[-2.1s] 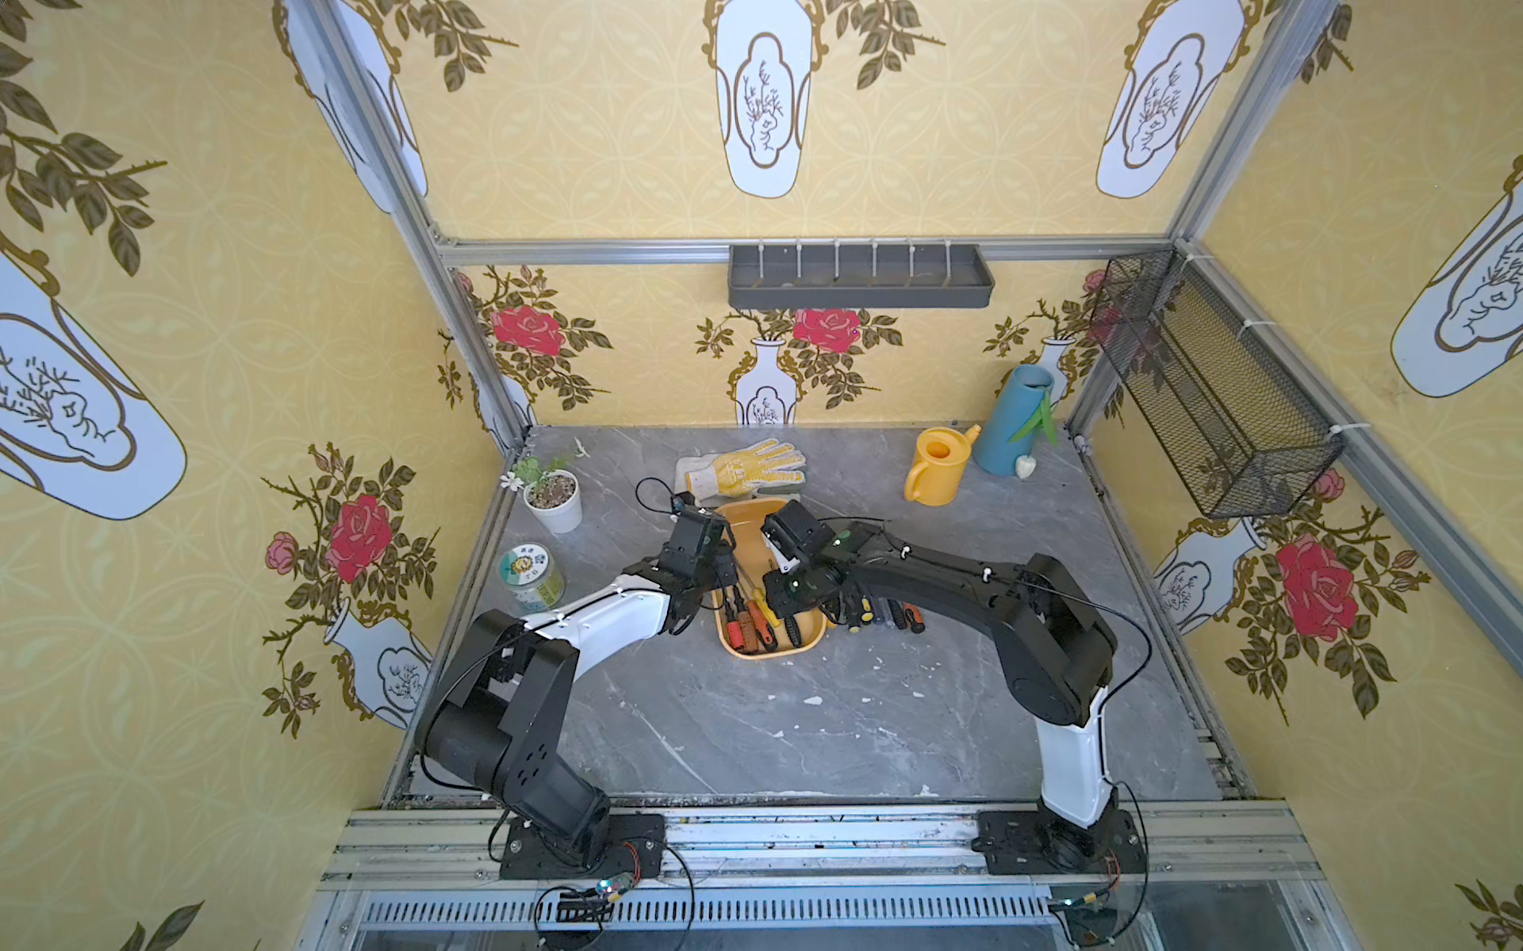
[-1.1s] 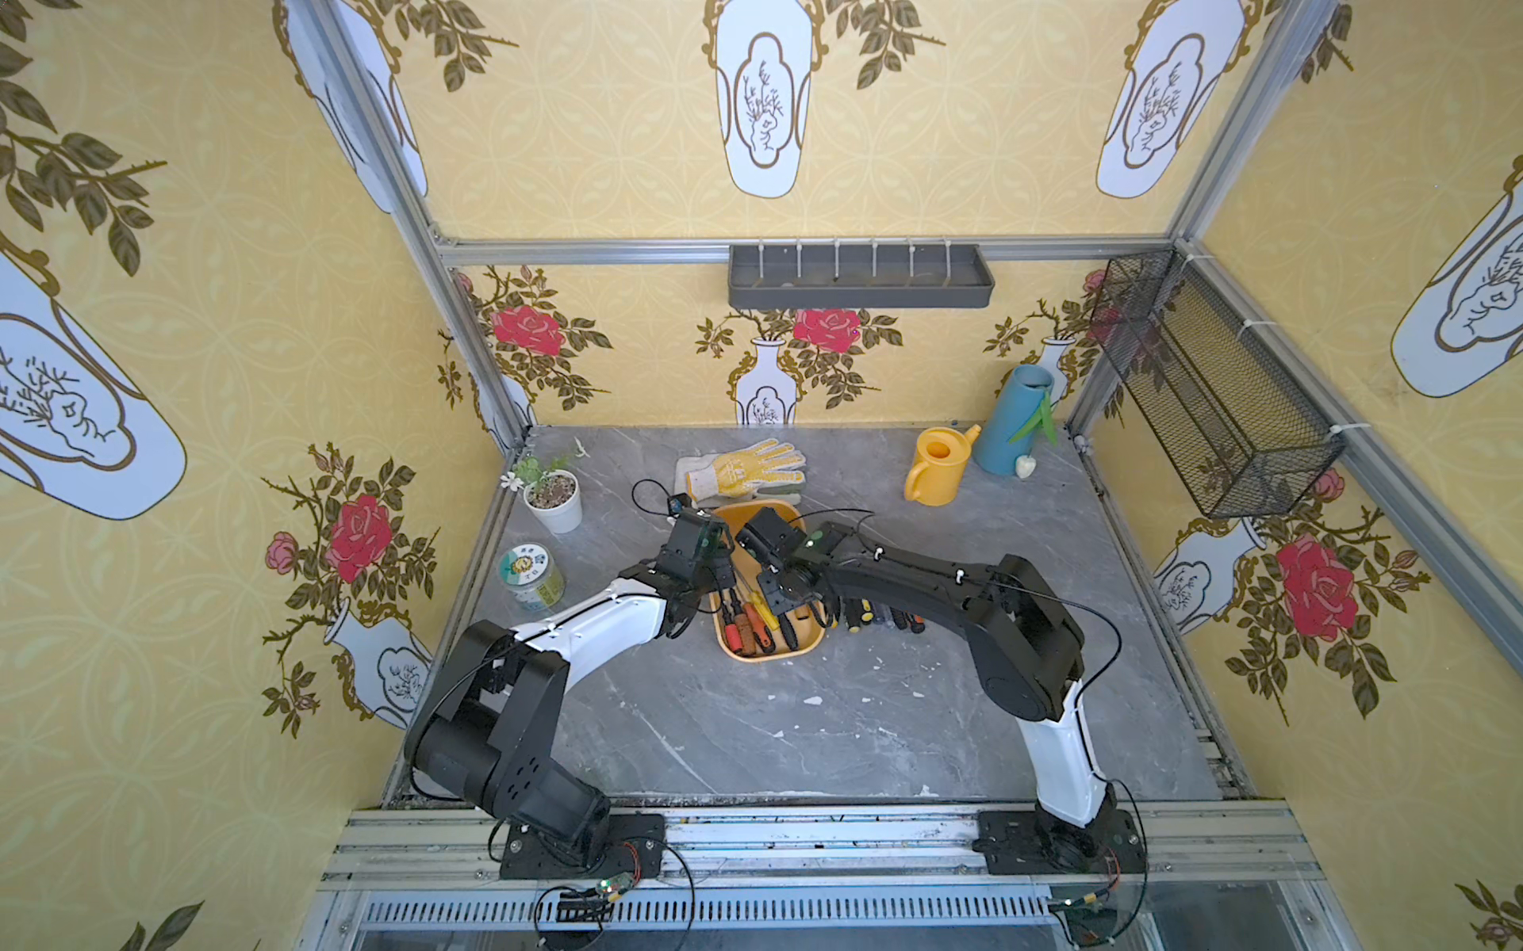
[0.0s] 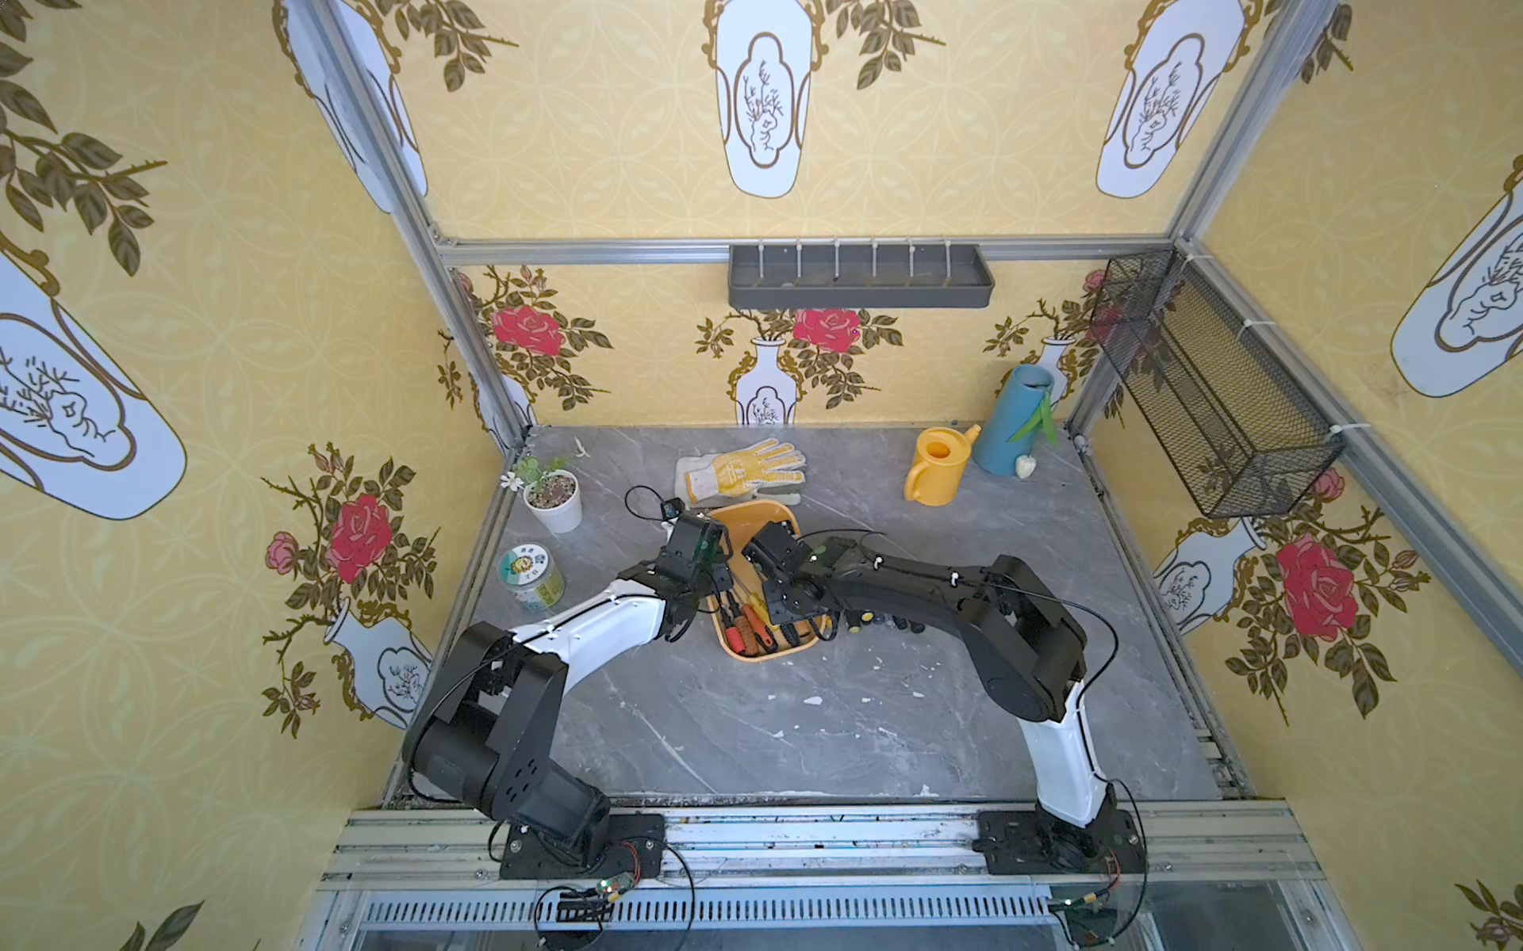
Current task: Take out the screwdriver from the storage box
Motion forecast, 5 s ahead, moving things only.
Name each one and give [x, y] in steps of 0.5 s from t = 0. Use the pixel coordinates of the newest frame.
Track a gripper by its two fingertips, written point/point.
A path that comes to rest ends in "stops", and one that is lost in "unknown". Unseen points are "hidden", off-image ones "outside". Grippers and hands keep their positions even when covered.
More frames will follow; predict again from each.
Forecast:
brown-orange handled screwdriver: [773, 611] [770, 610] [770, 606] [775, 592] [794, 563] [845, 533] [883, 552] [885, 597] stops
robot's right gripper: [785, 603]/[800, 600] [782, 602]/[798, 598] [784, 599]/[793, 597] [785, 590]/[795, 588] [798, 556]/[808, 554] [845, 543]/[855, 542] [881, 566]/[891, 566] [879, 591]/[888, 591] [876, 595]/[886, 595] [871, 592]/[892, 592] [859, 578]/[884, 577]

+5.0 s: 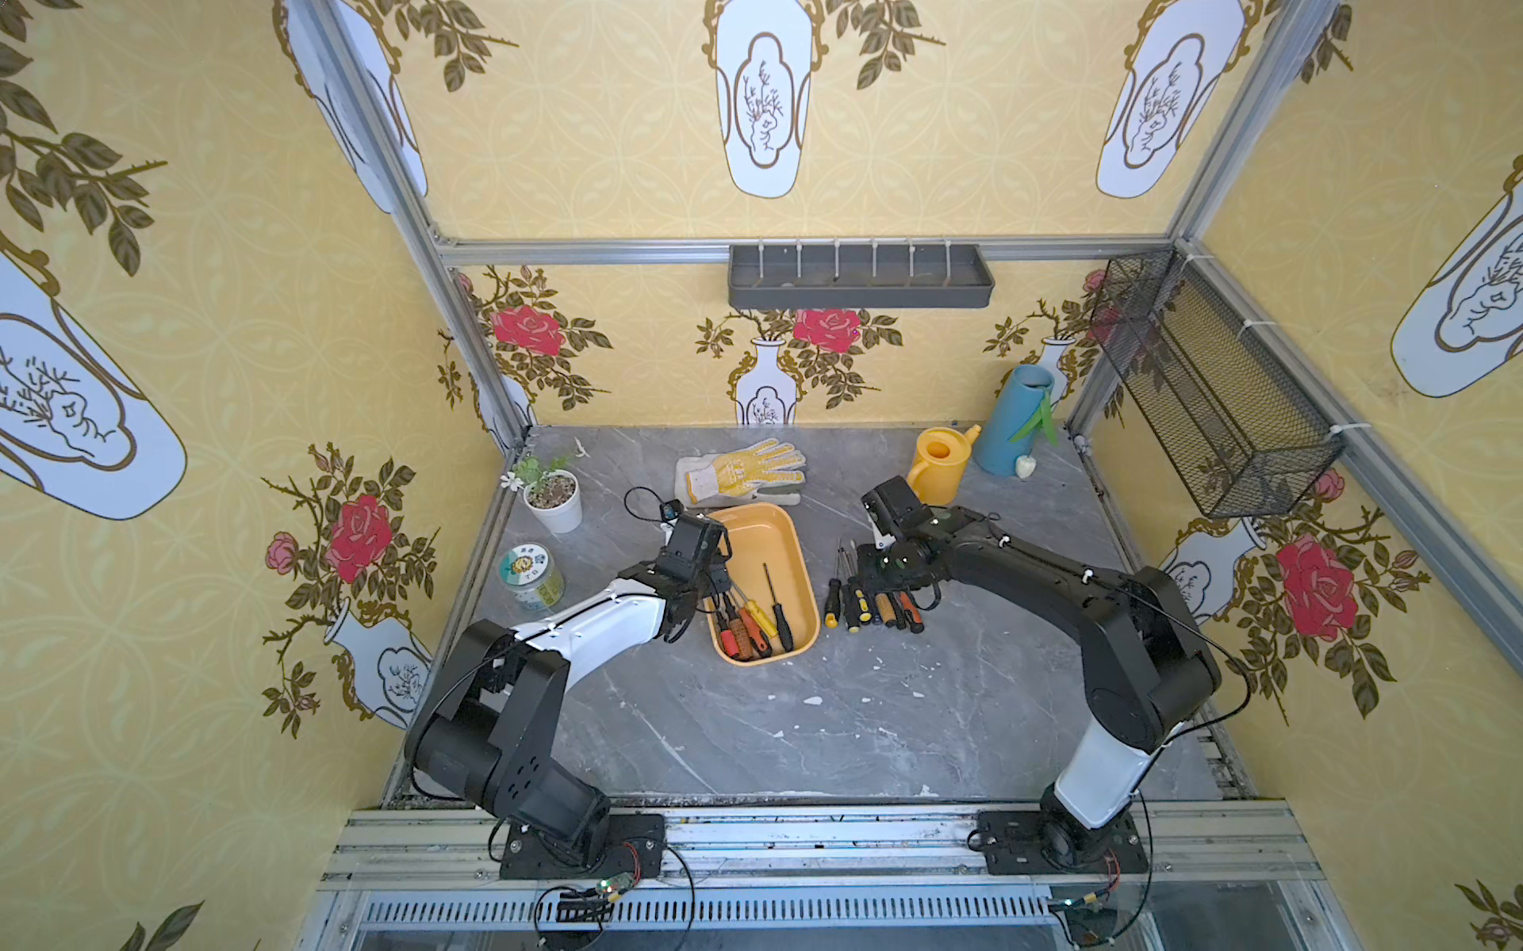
black screwdriver: [778, 609] [778, 609] [781, 613] [781, 613] [781, 613] [781, 613] [781, 613] [781, 611] [783, 605] [789, 580] [830, 553]
robot's right gripper: [859, 578]/[884, 577] [808, 568]/[837, 559] [763, 597]/[788, 585] [758, 612]/[778, 604] [768, 613]/[785, 606] [772, 615]/[787, 610] [775, 614]/[785, 611] [776, 613]/[785, 609] [777, 611]/[786, 607] [778, 587]/[787, 583] [817, 551]/[826, 549]

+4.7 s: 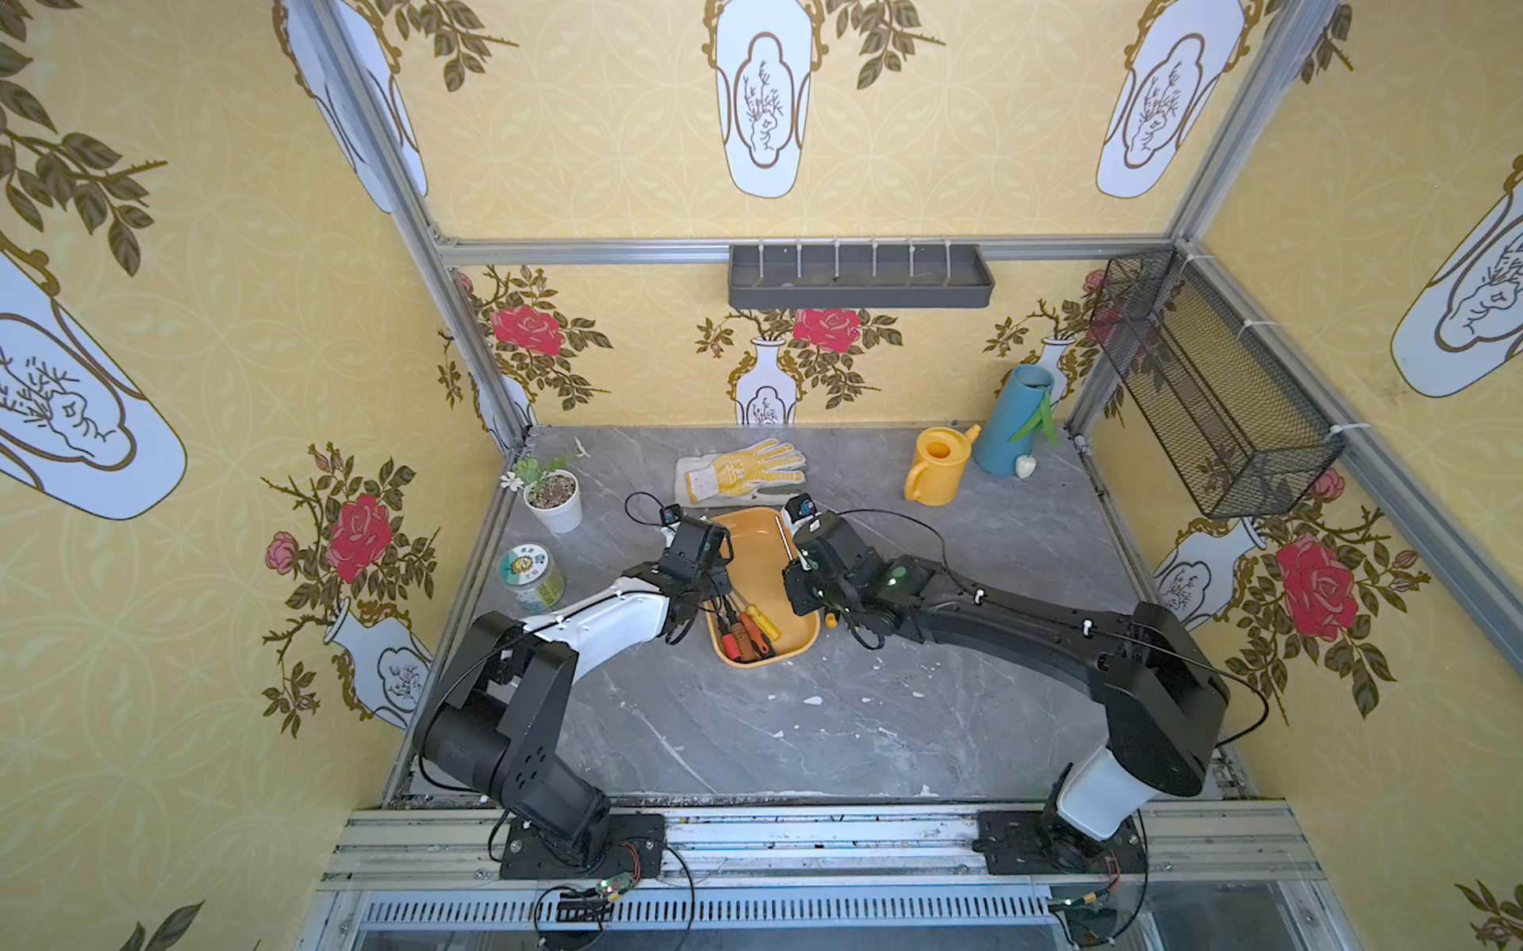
black screwdriver: [795, 566] [861, 542] [867, 565] [870, 584] [871, 590] [871, 590] [871, 590] [871, 590] hidden hidden hidden
robot's right gripper: [789, 570]/[798, 566] [853, 545]/[863, 543] [866, 567]/[876, 567] [864, 582]/[873, 581] [863, 587]/[875, 587] [858, 585]/[880, 584] [848, 575]/[879, 573] [799, 579]/[840, 564] [754, 607]/[791, 580] [749, 620]/[783, 595] [751, 626]/[782, 607]

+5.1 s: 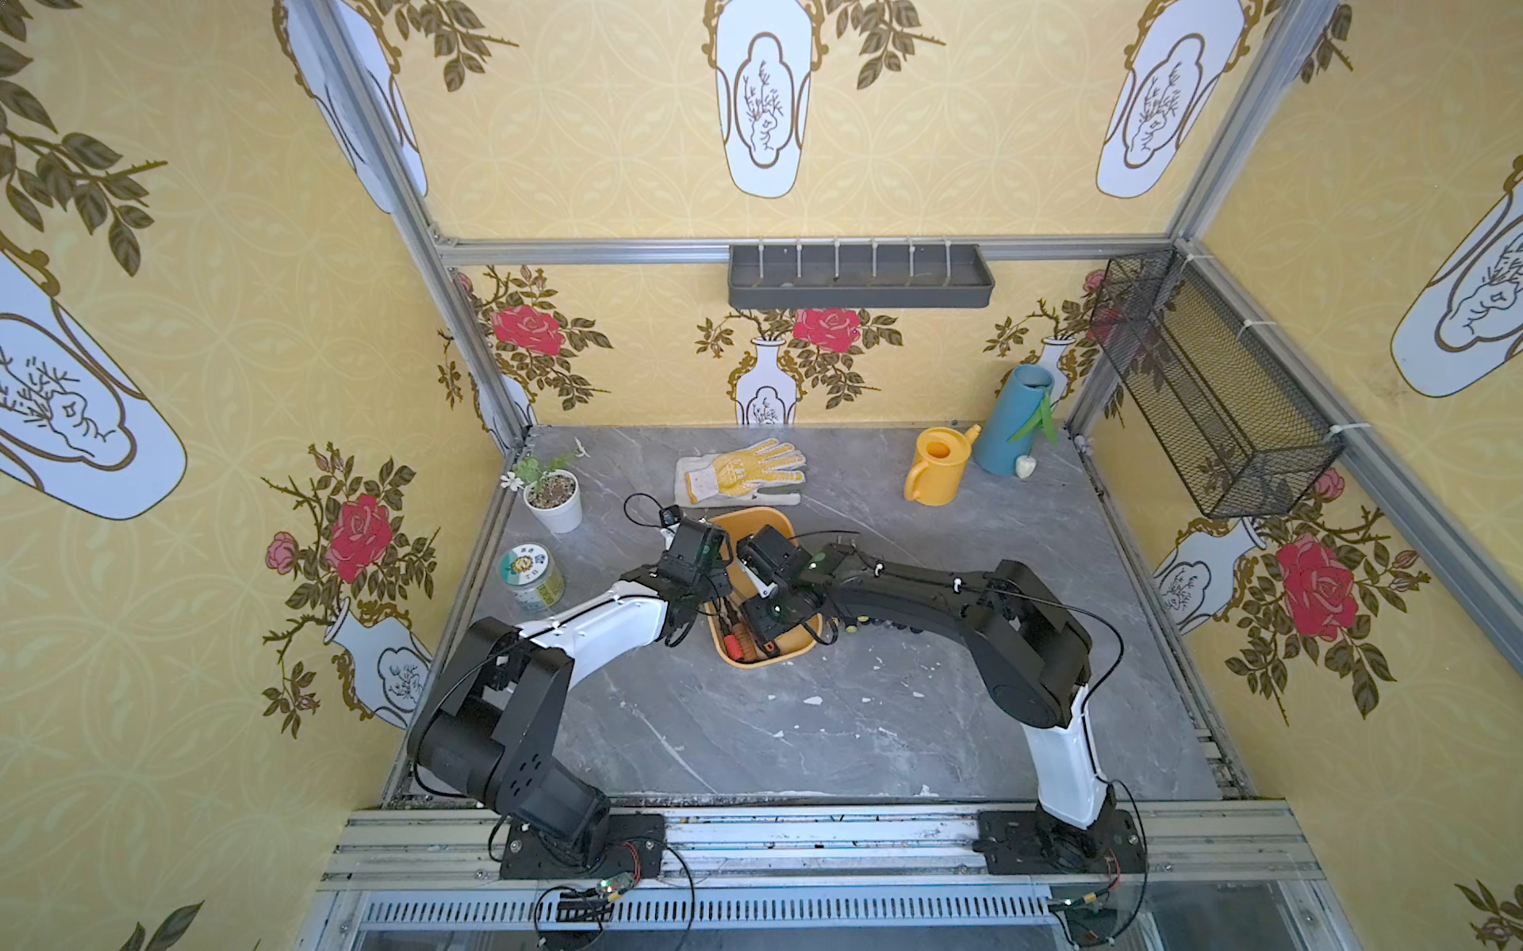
yellow screwdriver: hidden hidden hidden hidden [771, 613] [777, 606] [778, 606] [784, 595] [814, 567] [859, 576] [871, 592]
robot's right gripper: [752, 626]/[782, 608] [756, 619]/[788, 602] [758, 619]/[782, 607] [761, 618]/[777, 610] [767, 614]/[773, 612] [774, 605]/[782, 603] [769, 604]/[777, 603] [772, 597]/[780, 596] [798, 556]/[806, 555] [857, 571]/[866, 570] [875, 586]/[884, 584]

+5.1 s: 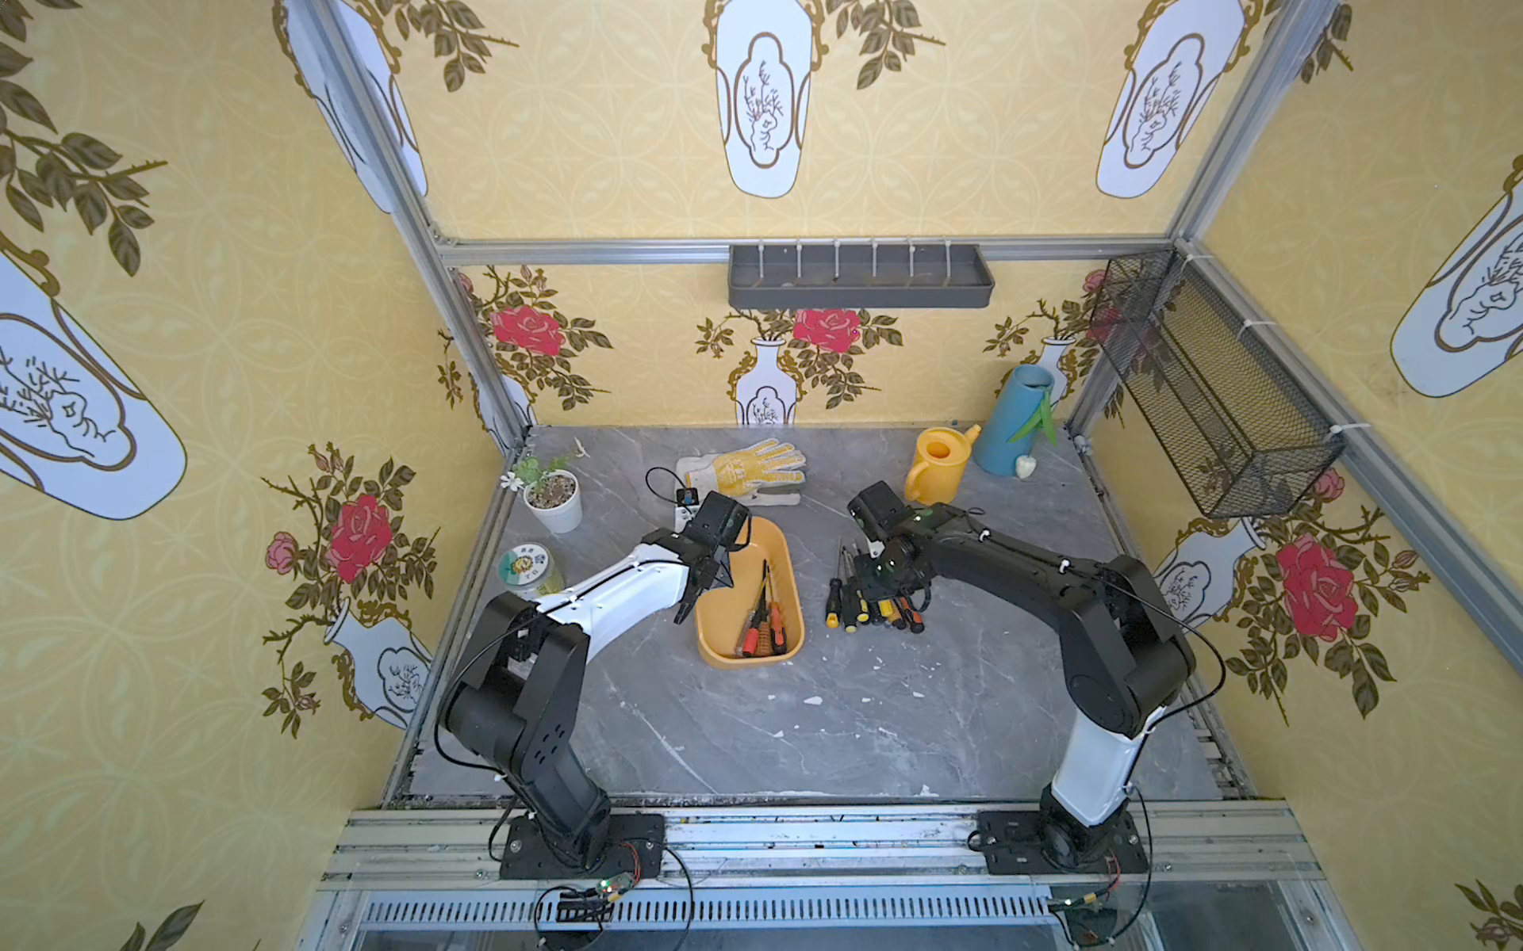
robot's right gripper: [874, 588]/[883, 586] [866, 594]/[890, 590] [863, 582]/[887, 579] [819, 574]/[841, 568] [759, 609]/[779, 604] [749, 617]/[769, 614] [743, 619]/[764, 616] stops

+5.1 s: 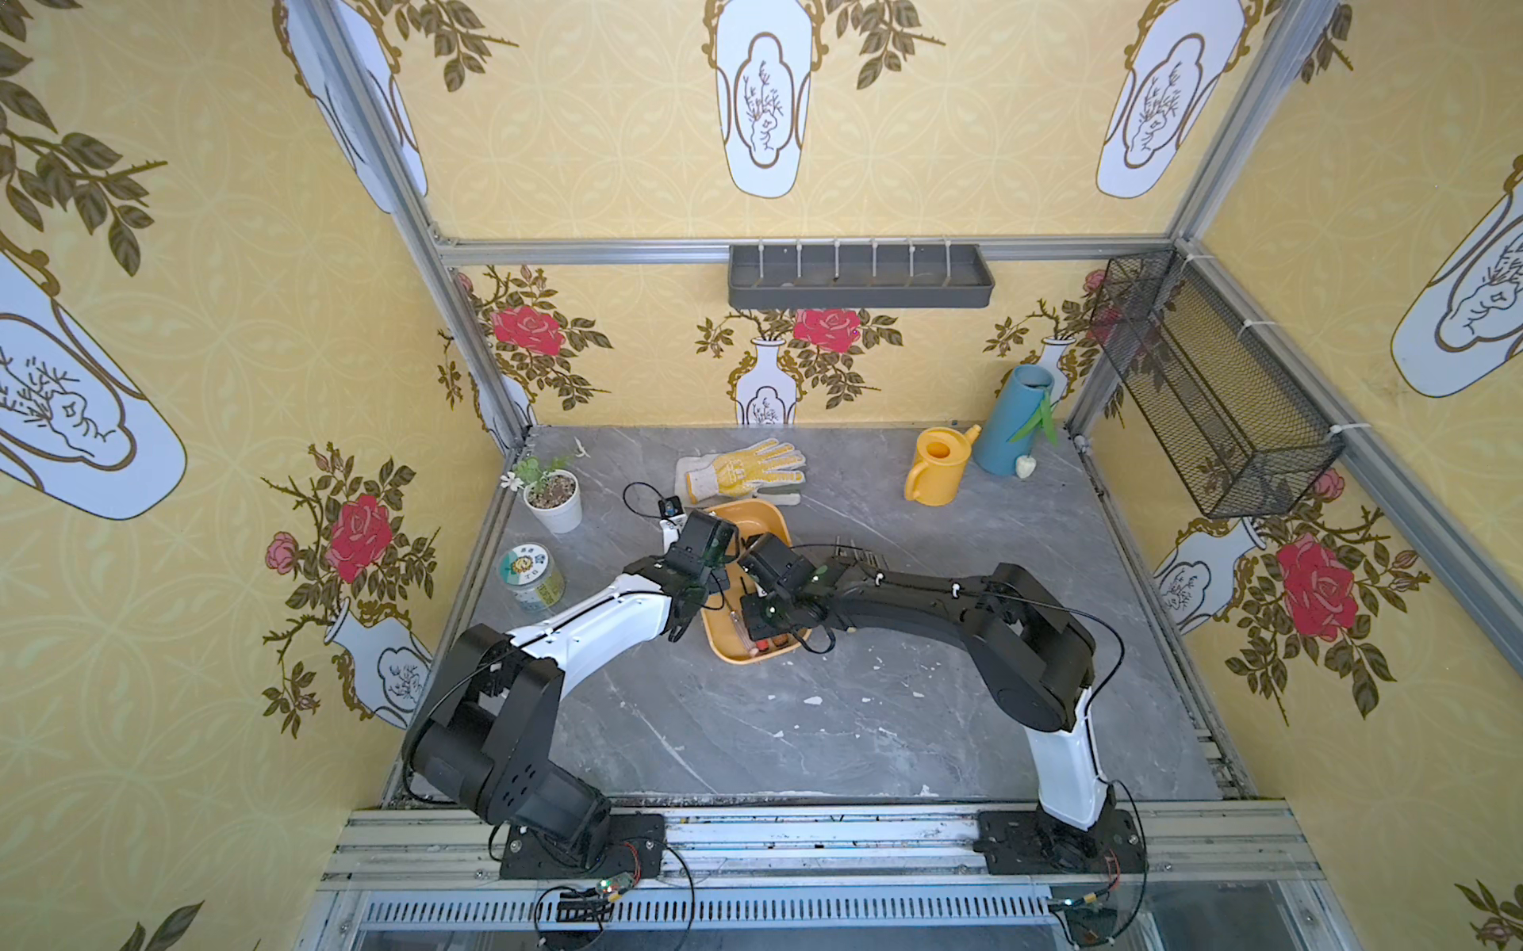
red screwdriver: [761, 618] [768, 611] [794, 590] [833, 560] [858, 556] [861, 592] [864, 591] [866, 590] [866, 590] hidden hidden
robot's right gripper: [754, 621]/[760, 619] [761, 617]/[768, 615] [763, 598]/[770, 597] [821, 543]/[828, 543] [849, 572]/[856, 571] [855, 583]/[862, 583] [852, 588]/[867, 586] [848, 584]/[867, 581] [829, 573]/[850, 569] [775, 596]/[793, 591] [752, 615]/[769, 611]

